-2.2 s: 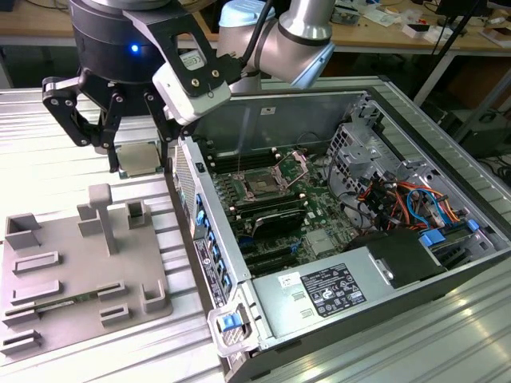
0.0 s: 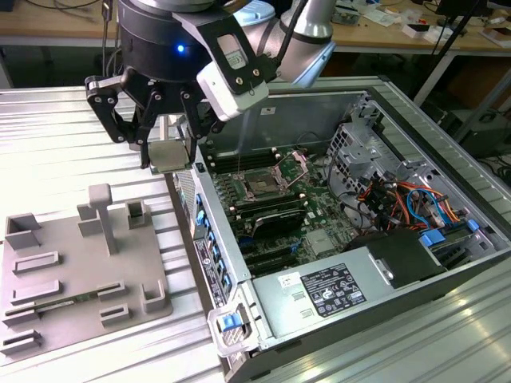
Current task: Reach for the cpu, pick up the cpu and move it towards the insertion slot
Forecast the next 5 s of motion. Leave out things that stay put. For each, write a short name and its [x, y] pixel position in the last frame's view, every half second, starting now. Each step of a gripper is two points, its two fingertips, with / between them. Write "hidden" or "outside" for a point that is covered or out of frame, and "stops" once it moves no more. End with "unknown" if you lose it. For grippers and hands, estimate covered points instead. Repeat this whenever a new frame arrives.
square silver CPU chip: [169, 156] [174, 156] [177, 155] [182, 154] [190, 153] [198, 152] [208, 149] [218, 147] [228, 144] [238, 141] [248, 139]
gripper: [187, 165]/[149, 171] [192, 164]/[154, 170] [195, 164]/[158, 169] [199, 163]/[162, 169] [205, 162]/[169, 168] [213, 161]/[177, 166] [221, 158]/[186, 163] [234, 153]/[200, 158] [245, 149]/[213, 154] [250, 147]/[218, 152] [258, 146]/[227, 150]

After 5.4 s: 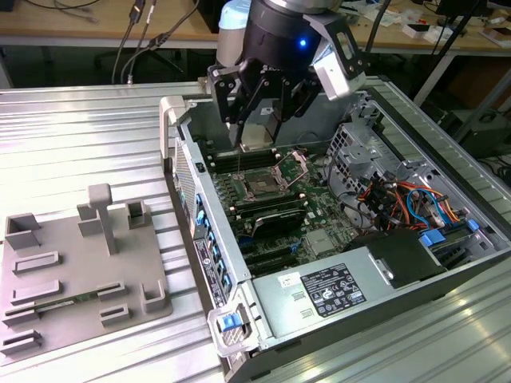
square silver CPU chip: [256, 136] [260, 135] [264, 134] [267, 132] [271, 131] [279, 126] [289, 121] [296, 117] [297, 113] [292, 110] [288, 107]
gripper: [266, 144]/[236, 148] [275, 142]/[245, 146] [275, 142]/[246, 146] [275, 141]/[246, 145] [281, 137]/[252, 141] [287, 133]/[259, 136] [294, 129]/[268, 132] [305, 124]/[279, 127] [305, 119]/[280, 121] [300, 114]/[275, 116] [296, 114]/[271, 116]

